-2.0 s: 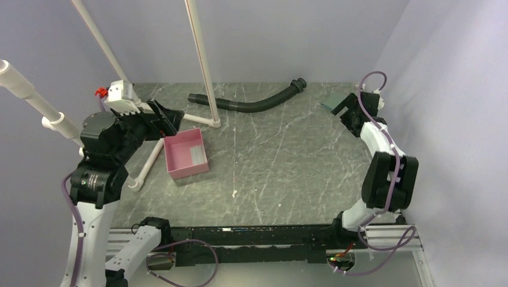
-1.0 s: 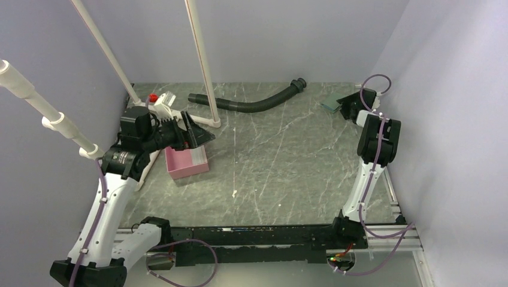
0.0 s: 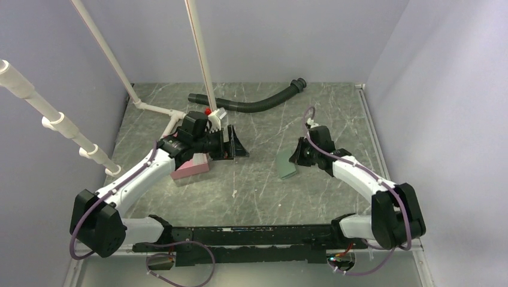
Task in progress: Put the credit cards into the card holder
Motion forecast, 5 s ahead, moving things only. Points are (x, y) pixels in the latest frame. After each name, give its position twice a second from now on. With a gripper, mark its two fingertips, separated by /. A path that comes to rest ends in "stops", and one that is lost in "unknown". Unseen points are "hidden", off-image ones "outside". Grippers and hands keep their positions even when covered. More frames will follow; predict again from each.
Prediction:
green card holder: (287, 164) (278, 171) (267, 176) (263, 178) (263, 178) (262, 177) (262, 176) (264, 174) (267, 172) (267, 164) (266, 159)
robot's left gripper: (234, 157)/(248, 154) (216, 157)/(233, 152) (242, 177)/(252, 174) (252, 180)/(255, 179) (253, 181)/(254, 180) (244, 181)/(254, 178) (245, 175)/(255, 171) (253, 173)/(259, 170) (256, 174)/(264, 171) (258, 166)/(258, 166) (251, 158)/(251, 158)
robot's right gripper: (291, 160)/(292, 160) (253, 176)/(270, 171) (266, 173)/(274, 173) (268, 172)/(276, 174) (264, 176)/(269, 178) (262, 174)/(265, 174) (264, 172)/(267, 172) (266, 171)/(269, 171) (270, 171)/(272, 171) (272, 161)/(274, 161) (272, 153)/(285, 154)

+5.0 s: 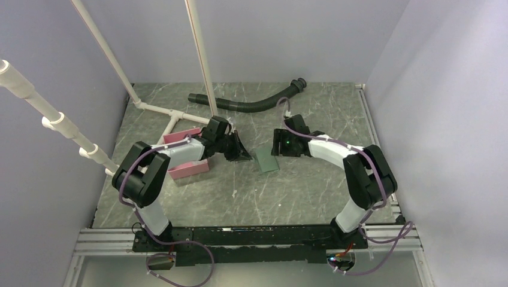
green card holder: (266, 159) (267, 159) (270, 158) (269, 161) (262, 162) (263, 159) (259, 160) (254, 162) (249, 165) stops
robot's left gripper: (251, 158)/(251, 158) (254, 156)/(254, 156) (251, 158)/(251, 158) (242, 164)/(242, 164) (243, 164)/(243, 164) (250, 153)/(250, 153) (253, 148)/(253, 148) (231, 171)/(231, 171) (223, 179)/(223, 179) (224, 184)/(224, 184) (224, 179)/(231, 179)
robot's right gripper: (272, 153)/(285, 154) (259, 160)/(274, 154) (273, 151)/(273, 151) (287, 154)/(296, 155) (262, 156)/(278, 150) (266, 156)/(282, 150) (264, 155)/(279, 153) (262, 157)/(270, 156) (263, 151)/(273, 153) (244, 167)/(249, 167) (248, 168)/(254, 168)

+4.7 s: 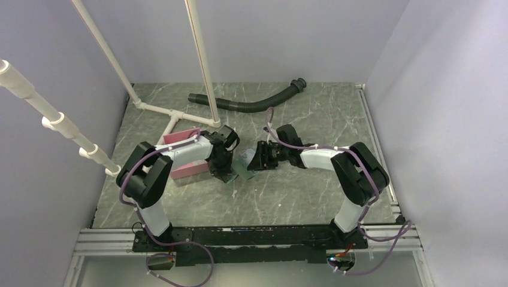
robot's left gripper: (226, 181)/(226, 181) (221, 175)/(235, 174) (239, 157)/(241, 157) (237, 172)/(237, 172) (237, 172)/(237, 172) (237, 172)/(238, 171) (225, 169)/(231, 167) (238, 165)/(238, 165) (238, 168)/(238, 168) (237, 165)/(237, 165) (196, 145)/(216, 139)
robot's right gripper: (247, 168)/(253, 169) (246, 172)/(251, 172) (244, 176)/(249, 175) (258, 156)/(266, 156) (255, 161)/(263, 161) (245, 166)/(252, 164) (237, 177)/(245, 174) (251, 164)/(255, 163) (257, 171)/(260, 171) (253, 173)/(259, 173) (253, 155)/(266, 154)

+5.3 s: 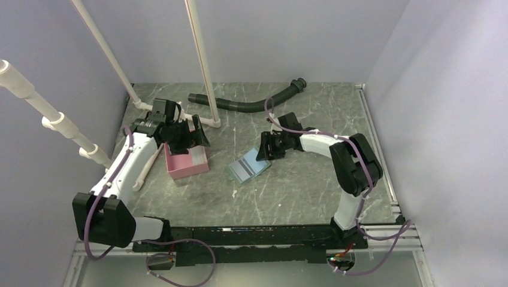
green card holder: (248, 166) (260, 164) (267, 163) stops
robot's left gripper: (189, 152)/(208, 144) (216, 157)/(231, 151) (260, 161)/(262, 160) (257, 164)/(257, 164) (255, 163)/(255, 163) (243, 159)/(251, 157) (190, 149)/(210, 139) (181, 157)/(195, 148) (186, 161)/(199, 152) (191, 159)/(198, 151) (192, 157)/(197, 153)
robot's right gripper: (257, 159)/(264, 159) (276, 161)/(276, 162) (278, 156)/(288, 157) (272, 161)/(272, 161) (275, 165)/(276, 166) (267, 160)/(274, 159) (271, 162)/(280, 161) stops

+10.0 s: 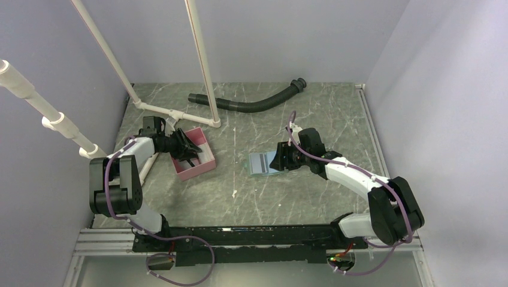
black credit card: (200, 155) (200, 155) (197, 153) (202, 145) (230, 144) (239, 147) (243, 145) (244, 142) (253, 137) (266, 134) (268, 137)
robot's left gripper: (197, 155)/(201, 150) (198, 155)/(198, 154) (194, 155)/(194, 155) (195, 137)/(195, 137) (226, 142)/(226, 142) (235, 148)/(235, 148) (237, 139)/(237, 139) (238, 141)/(238, 141) (234, 141)/(241, 136) (234, 143)/(243, 137) (240, 149)/(247, 144)
robot's right gripper: (271, 165)/(280, 164) (271, 165)/(280, 164) (270, 166)/(279, 164) (264, 164)/(273, 162) (249, 150)/(253, 149) (245, 151)/(246, 149) (244, 151)/(248, 150) (245, 148)/(246, 148) (255, 136)/(255, 136) (267, 137)/(267, 137) (271, 147)/(271, 147)

